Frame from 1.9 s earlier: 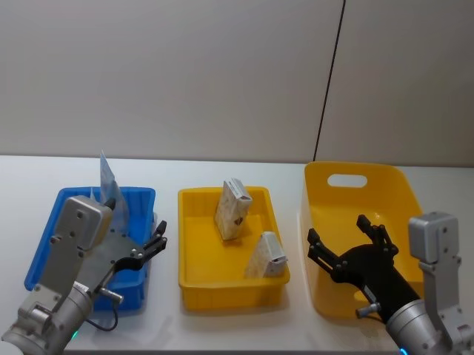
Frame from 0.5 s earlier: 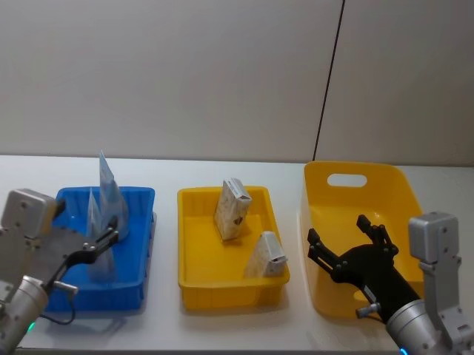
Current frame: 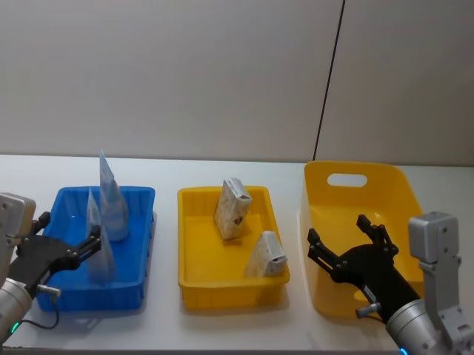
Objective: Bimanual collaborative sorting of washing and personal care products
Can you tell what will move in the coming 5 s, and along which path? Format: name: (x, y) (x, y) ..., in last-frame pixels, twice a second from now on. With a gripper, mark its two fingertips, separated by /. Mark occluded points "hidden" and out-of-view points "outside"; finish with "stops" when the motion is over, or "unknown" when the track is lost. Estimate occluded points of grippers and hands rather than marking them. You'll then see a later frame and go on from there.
light blue and white cleanser tube: (98, 243) (98, 243) (98, 242) (99, 240) (99, 235) (98, 226) (99, 202) (113, 187) (151, 177) (178, 169) (196, 164)
left gripper: (47, 214)/(97, 228) (55, 223)/(104, 234) (67, 226)/(112, 238) (81, 228)/(113, 236) (94, 227)/(110, 230) (96, 216)/(109, 217) (99, 195)/(111, 197) (115, 181)/(126, 184) (154, 171)/(165, 175) (183, 164)/(194, 168) (201, 159)/(211, 164)
right gripper: (312, 231)/(361, 217) (312, 231)/(361, 217) (312, 231)/(361, 217) (312, 231)/(361, 217) (312, 231)/(361, 217) (312, 231)/(361, 217) (312, 231)/(361, 217) (312, 231)/(361, 217) (312, 231)/(361, 217) (310, 232)/(359, 217) (297, 233)/(344, 215)

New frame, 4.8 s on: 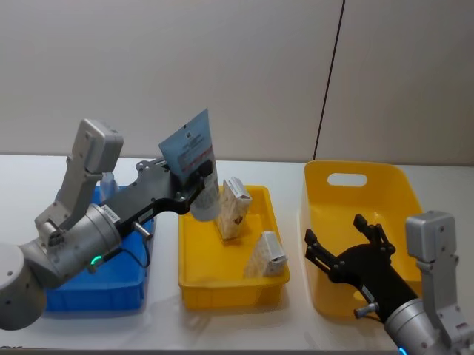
light blue and white cleanser tube: (194, 164) (198, 163) (202, 162) (203, 162) (203, 162) (203, 162) (203, 162) (202, 161) (201, 157) (218, 148) (249, 147)
left gripper: (199, 160)/(210, 164) (203, 158)/(214, 163) (207, 157)/(218, 162) (208, 157)/(218, 162) (208, 157)/(218, 162) (208, 157)/(218, 162) (208, 157)/(219, 162) (204, 153)/(221, 164) (191, 142)/(230, 172) stops
right gripper: (309, 232)/(358, 217) (278, 234)/(323, 211) (248, 237)/(288, 205) (223, 233)/(259, 196) (203, 226)/(237, 187) (191, 216)/(225, 178) (188, 206)/(219, 173) (188, 199)/(208, 180) (195, 193)/(210, 180) (214, 183)/(230, 172) (245, 179)/(260, 170)

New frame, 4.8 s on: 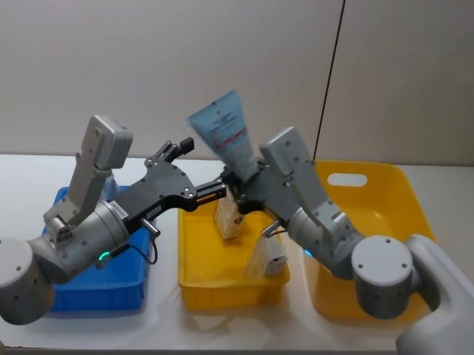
light blue and white cleanser tube: (229, 143) (279, 154) (328, 165) (368, 179) (367, 198) (365, 218) (364, 230) stops
right gripper: (226, 177)/(241, 167) (272, 182)/(289, 175) (319, 187)/(337, 183) (355, 192)/(375, 189) (348, 193)/(379, 190) (341, 194)/(383, 191) (327, 197)/(375, 192) (304, 200)/(351, 193) (280, 203)/(327, 195) (265, 213)/(312, 205) (256, 228)/(302, 222)

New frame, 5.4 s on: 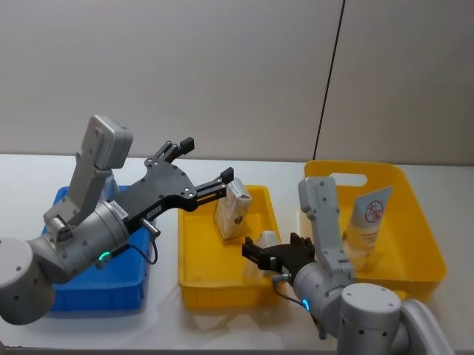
small white and beige carton: (265, 261) (265, 261) (266, 261) (265, 256) (263, 249) (261, 243) (258, 206) (284, 180) (319, 186) (343, 212) (330, 243)
right gripper: (248, 240)/(294, 235) (244, 245)/(289, 241) (248, 248)/(280, 245) (253, 242)/(274, 240) (255, 232)/(271, 230) (256, 221)/(267, 220) (258, 182)/(269, 181) (285, 155)/(295, 155) (317, 161)/(329, 160) (341, 173)/(360, 173) (330, 177)/(368, 177)

